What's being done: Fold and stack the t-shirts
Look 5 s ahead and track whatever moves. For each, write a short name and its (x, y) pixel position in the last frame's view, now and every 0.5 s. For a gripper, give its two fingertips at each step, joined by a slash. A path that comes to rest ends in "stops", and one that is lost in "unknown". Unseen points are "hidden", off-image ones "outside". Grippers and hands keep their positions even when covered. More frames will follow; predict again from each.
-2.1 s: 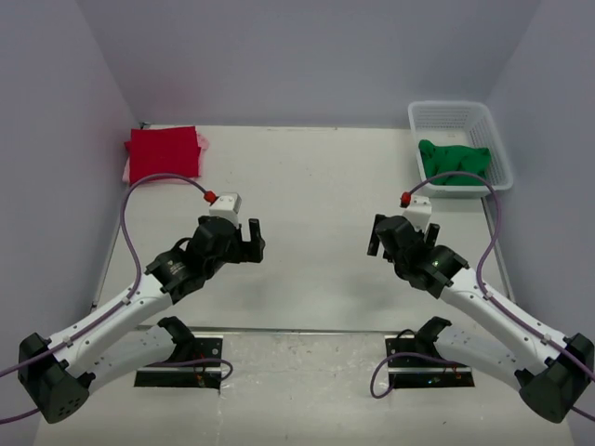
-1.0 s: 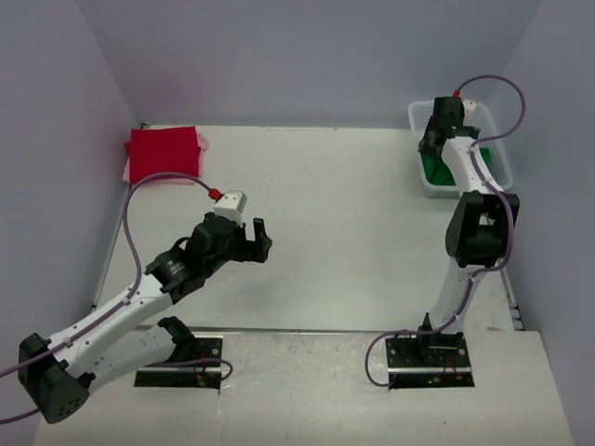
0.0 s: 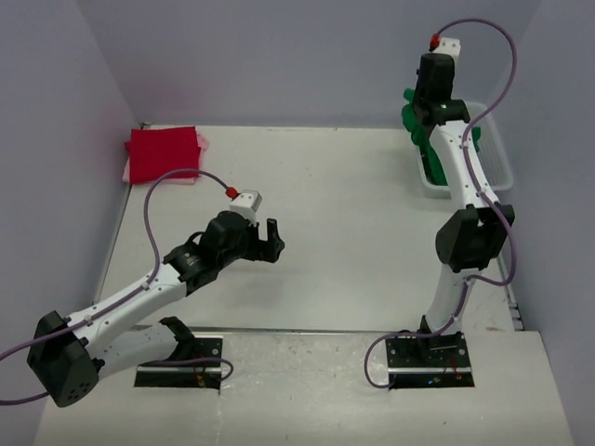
green t-shirt: (441, 141) (373, 101) (376, 148) (380, 197) (382, 228) (382, 228) (382, 228) (380, 229) (363, 236) (331, 248) (324, 249)
robot's left gripper: (254, 238)/(283, 244) (226, 213)/(261, 210) (215, 214)/(251, 210) (281, 237)/(309, 245) (319, 244)/(342, 256) (329, 239)/(347, 248) (334, 243)/(338, 245) (325, 244)/(336, 249) (320, 240)/(320, 240) (281, 213)/(281, 213) (252, 216)/(278, 221)
robot's right gripper: (431, 97)/(431, 97) (434, 35)/(434, 35) (345, 116)/(379, 107) (374, 158)/(414, 154) (407, 188)/(447, 191) (405, 196)/(444, 199) (403, 199)/(441, 202) (399, 203)/(437, 206) (393, 208)/(429, 212) (364, 236)/(394, 239) (358, 253)/(387, 257)

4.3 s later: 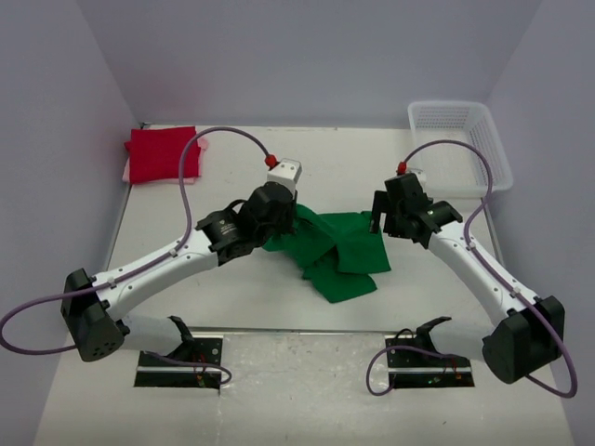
green t-shirt: (333, 247) (326, 249) (319, 251) (318, 251) (317, 251) (316, 252) (314, 253) (314, 253) (314, 253) (312, 242) (327, 212)
robot's left gripper: (292, 212)/(292, 212) (261, 216)/(269, 218) (260, 221)/(284, 227) (274, 234)/(296, 243) (274, 235)/(295, 243) (289, 252)/(308, 262) (293, 255)/(305, 261) (297, 251)/(307, 257) (296, 248)/(296, 248) (225, 200)/(225, 200) (128, 199)/(128, 199)
robot's right gripper: (376, 226)/(407, 231) (358, 249)/(388, 253) (360, 261)/(384, 265) (365, 269)/(383, 273) (369, 271)/(371, 272) (371, 270)/(371, 270) (372, 270)/(372, 270) (372, 270)/(372, 270) (372, 270)/(372, 270) (386, 195)/(386, 195) (466, 94)/(466, 94)

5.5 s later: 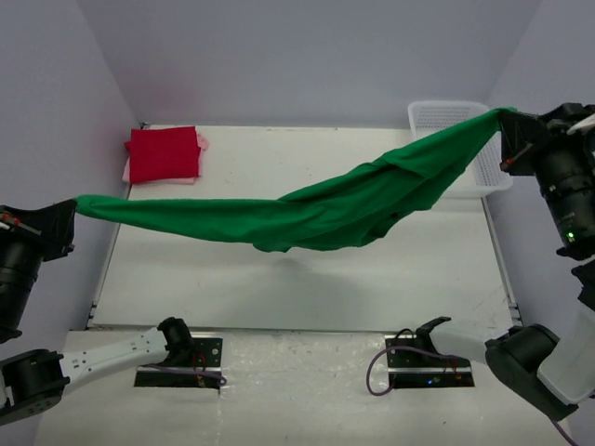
green t-shirt: (335, 200) (404, 217) (373, 220) (320, 220) (320, 220) (320, 220) (318, 220) (313, 219) stops
robot's left gripper: (75, 199)/(75, 199) (203, 218)/(203, 218) (232, 241)/(232, 241) (211, 239)/(240, 238) (232, 238)/(249, 238) (256, 233)/(259, 233) (289, 247)/(289, 247) (271, 239)/(271, 239) (268, 239)/(268, 239) stops
robot's right gripper: (507, 108)/(507, 108) (481, 69)/(481, 69) (352, 112)/(352, 112) (353, 130)/(385, 128) (376, 243)/(402, 245) (373, 257)/(398, 267) (372, 258)/(395, 269) (375, 260)/(393, 268) (361, 273)/(377, 279) (363, 283)/(378, 290) (362, 281)/(373, 287)

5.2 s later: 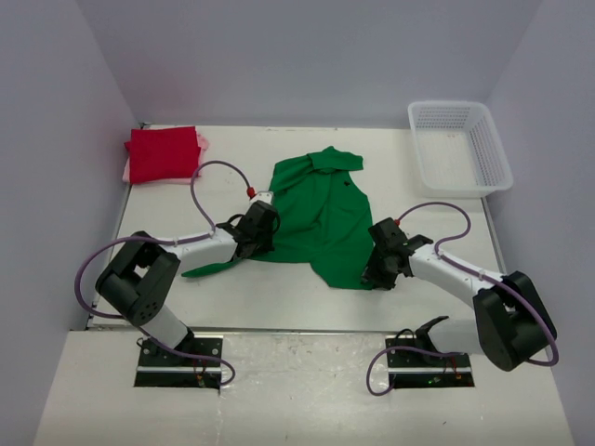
green t-shirt: (311, 219) (311, 217) (307, 209) (302, 205) (310, 212) (316, 213) (319, 215) stops
robot's left gripper: (267, 243)/(267, 243) (265, 243)/(265, 243) (264, 248)/(270, 249) (251, 257)/(257, 257) (250, 275)/(256, 277) (250, 302)/(258, 304) (255, 309)/(262, 310) (253, 312)/(265, 315) (255, 314)/(263, 316) (261, 314)/(262, 314) (269, 294)/(269, 294)
robot's right gripper: (363, 282)/(372, 286) (370, 283)/(370, 283) (366, 208)/(366, 208) (371, 159)/(371, 159) (397, 173)/(397, 173) (408, 171)/(408, 171) (406, 173)/(406, 173) stops

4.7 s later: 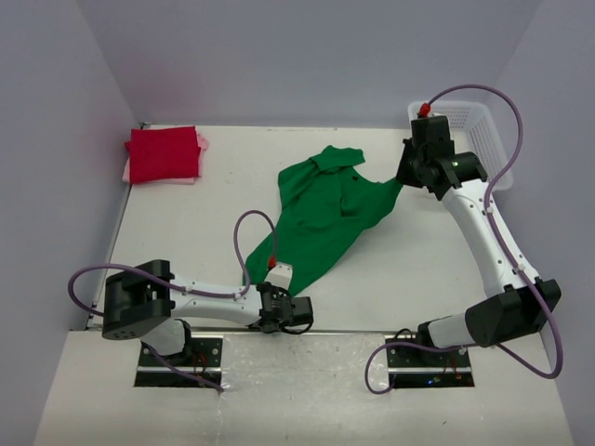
green t-shirt: (319, 216) (321, 217) (323, 217) (345, 210) (356, 189) (327, 149) (316, 170) (321, 210) (277, 270) (297, 232) (305, 218)
robot's left gripper: (261, 314)/(261, 314) (273, 261)/(273, 261) (210, 159)/(210, 159) (142, 111)/(142, 111) (233, 123)/(233, 123) (181, 112)/(181, 112) (121, 88)/(121, 88) (77, 73)/(77, 73) (200, 154)/(200, 154) (209, 163)/(209, 163) (216, 149)/(216, 149)
robot's right gripper: (403, 176)/(403, 176) (408, 154)/(408, 154) (471, 95)/(471, 95) (521, 95)/(521, 95) (442, 72)/(442, 72) (443, 80)/(443, 80) (488, 99)/(488, 99) (571, 136)/(571, 136) (372, 135)/(372, 135) (387, 140)/(387, 140) (391, 125)/(391, 125)

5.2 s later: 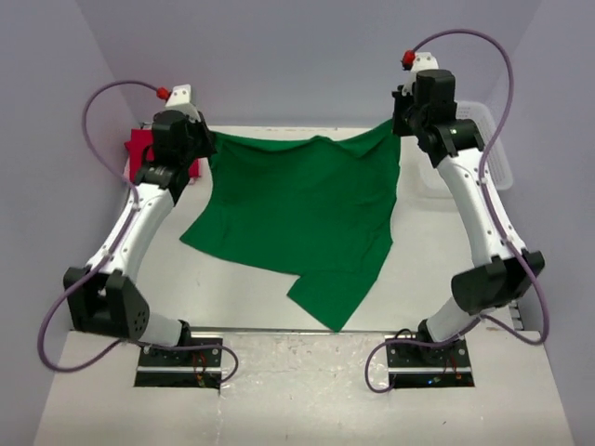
green t-shirt: (307, 214) (334, 203) (318, 241) (311, 260) (309, 247) (307, 240) (303, 241) (301, 246) (299, 250) (299, 252) (312, 224)
robot's left gripper: (214, 135)/(214, 135) (160, 114)/(160, 114) (177, 110)/(177, 110) (235, 197)/(235, 197) (230, 180)/(230, 180) (215, 164)/(215, 164) (211, 164)/(211, 164) (213, 167)/(213, 167) (213, 180)/(213, 180) (217, 173)/(217, 173) (225, 166)/(225, 166)
robot's right gripper: (395, 118)/(395, 118) (524, 135)/(524, 135) (469, 105)/(469, 105) (391, 167)/(391, 167) (391, 139)/(391, 139) (392, 144)/(392, 144) (386, 148)/(386, 148) (374, 186)/(374, 186) (371, 213)/(371, 213) (378, 230)/(378, 230) (375, 186)/(375, 186)

